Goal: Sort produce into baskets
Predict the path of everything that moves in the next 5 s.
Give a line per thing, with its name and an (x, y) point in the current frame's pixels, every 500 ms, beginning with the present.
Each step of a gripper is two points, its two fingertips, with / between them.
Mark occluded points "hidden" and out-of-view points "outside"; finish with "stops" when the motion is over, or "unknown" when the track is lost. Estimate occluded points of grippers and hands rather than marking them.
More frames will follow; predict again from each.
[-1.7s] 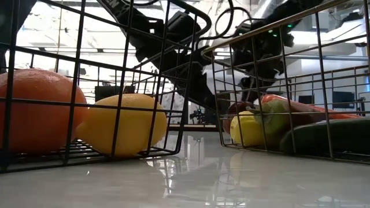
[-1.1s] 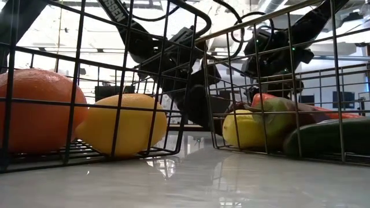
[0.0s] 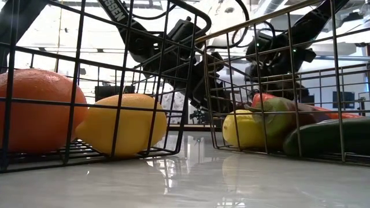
dark red apple: (239, 118) (239, 118) (239, 118) (239, 118) (238, 118) (238, 118) (234, 117) (226, 117) (200, 120) (192, 122) (193, 122)
robot's left gripper: (234, 117)/(240, 117) (233, 117)/(240, 117) (234, 116)/(240, 118) (229, 117)/(237, 120) (231, 114)/(240, 117) (233, 111)/(242, 114) (233, 111)/(242, 114) (234, 102)/(243, 103) (232, 104)/(240, 106) (228, 83)/(236, 83) (225, 79)/(231, 78)
robot's right gripper: (259, 124)/(249, 123) (268, 129)/(253, 125) (262, 126)/(244, 120) (258, 126)/(243, 119) (261, 126)/(244, 120) (259, 125)/(241, 118) (251, 121)/(235, 113) (248, 119)/(232, 111) (248, 119)/(233, 111) (242, 110)/(228, 103) (240, 110)/(228, 104)

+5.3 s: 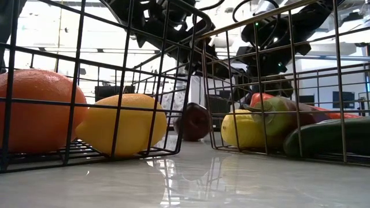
dark red apple: (193, 122) (193, 122) (193, 122) (193, 122) (193, 122) (185, 122) (177, 122) (175, 122) (175, 122) (172, 121) (172, 119)
black wire basket: (97, 84) (96, 84) (93, 83) (90, 83) stops
robot's left gripper: (226, 79)/(232, 77) (226, 79)/(232, 78) (227, 76)/(233, 76) (190, 98)/(188, 98) (196, 96)/(187, 89) (201, 113)/(195, 116) (201, 100)/(201, 103) (166, 100)/(161, 98) (157, 120)/(152, 120) (165, 122)/(162, 120) (172, 116)/(171, 115)
robot's right gripper: (239, 110)/(228, 103) (237, 108)/(226, 102) (237, 107)/(225, 100) (235, 100)/(221, 95) (221, 87)/(211, 81) (218, 86)/(211, 81) (219, 87)/(212, 82) (216, 99)/(211, 98) (199, 118)/(195, 116) (187, 120)/(184, 118) (184, 117)/(182, 115)

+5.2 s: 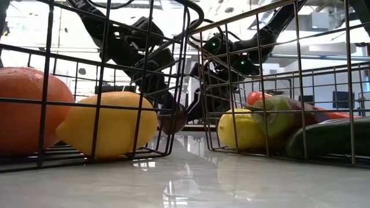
dark red apple: (172, 118) (166, 120) (170, 121) (180, 121) (178, 117) (181, 87) (205, 28) hidden hidden hidden (113, 1)
robot's left gripper: (178, 111)/(178, 109) (179, 106)/(179, 106) (165, 94)/(163, 93) (162, 126)/(161, 129) (173, 126)/(173, 129) (186, 102)/(186, 101) (208, 51)/(206, 42) (226, 23)/(224, 3) (237, 26)/(237, 4) (218, 29)/(210, 4) (139, 34)/outside
robot's right gripper: (183, 116)/(181, 114) (183, 113)/(181, 110) (196, 123)/(194, 122) (195, 126)/(194, 124) (189, 129)/(188, 126) (193, 81)/(190, 83) (220, 40)/(214, 48) (246, 14)/(234, 32) (257, 8)/(243, 28) (228, 10)/(217, 30) outside/(152, 9)

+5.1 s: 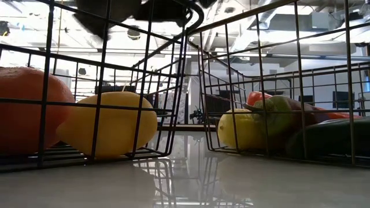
dark red apple: (113, 1) (108, 92) stops
robot's left gripper: (114, 42)/(76, 0) (85, 62)/(48, 40) (120, 23)/(115, 11) (103, 44)/(105, 36) (94, 61)/(95, 58) (90, 59)/(87, 56) (88, 51)/(78, 44) stops
robot's right gripper: outside/(140, 14) outside/(154, 20) outside/(215, 3) (261, 11)/(258, 25) (275, 42)/(273, 54) (283, 58)/(282, 69) (285, 53)/(285, 66) stops

